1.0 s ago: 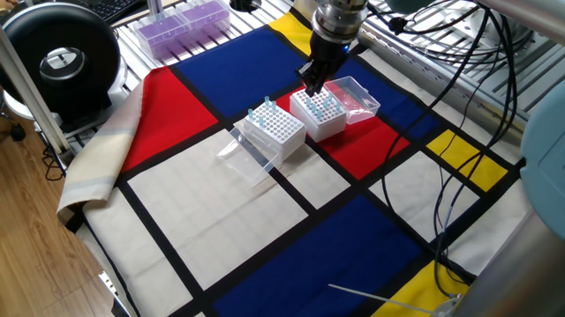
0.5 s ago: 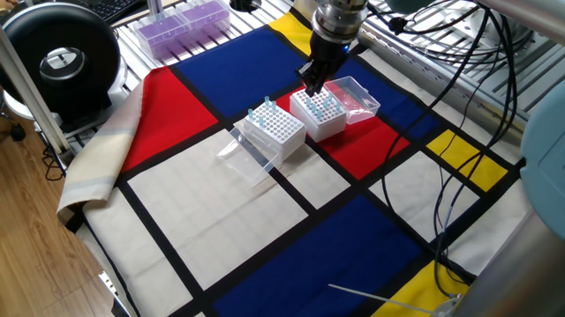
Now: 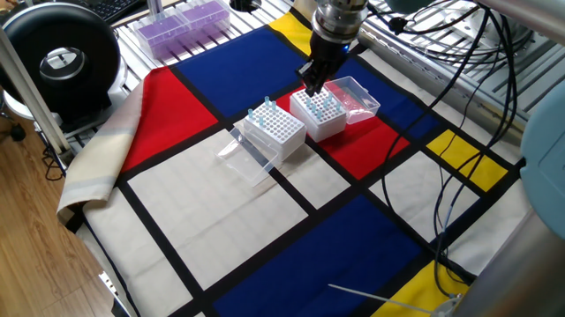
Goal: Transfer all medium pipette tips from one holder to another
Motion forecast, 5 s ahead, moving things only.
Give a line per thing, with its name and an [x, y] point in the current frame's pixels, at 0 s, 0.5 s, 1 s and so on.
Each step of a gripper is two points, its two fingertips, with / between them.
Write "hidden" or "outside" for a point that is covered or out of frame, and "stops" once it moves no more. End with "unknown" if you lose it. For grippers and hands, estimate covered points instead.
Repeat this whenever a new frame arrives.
black robot gripper: [304, 86]/[311, 97] [304, 86]/[311, 97] [273, 90]/[280, 100] [273, 90]/[280, 100] [273, 90]/[280, 100] [273, 90]/[280, 100] [268, 100]/[275, 110] [268, 103]/[275, 112] [269, 104]/[276, 113] [269, 104]/[276, 113] [273, 101]/[280, 110]

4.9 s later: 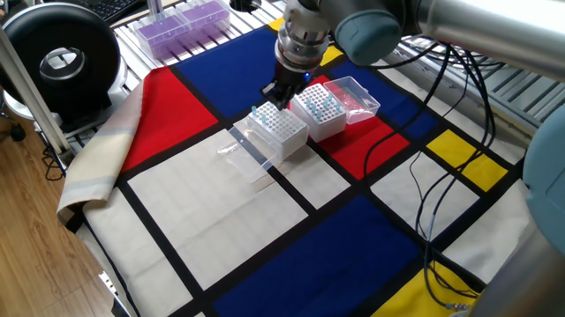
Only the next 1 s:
black robot gripper: [273, 102]/[280, 111] [275, 97]/[282, 106] [278, 92]/[285, 101]

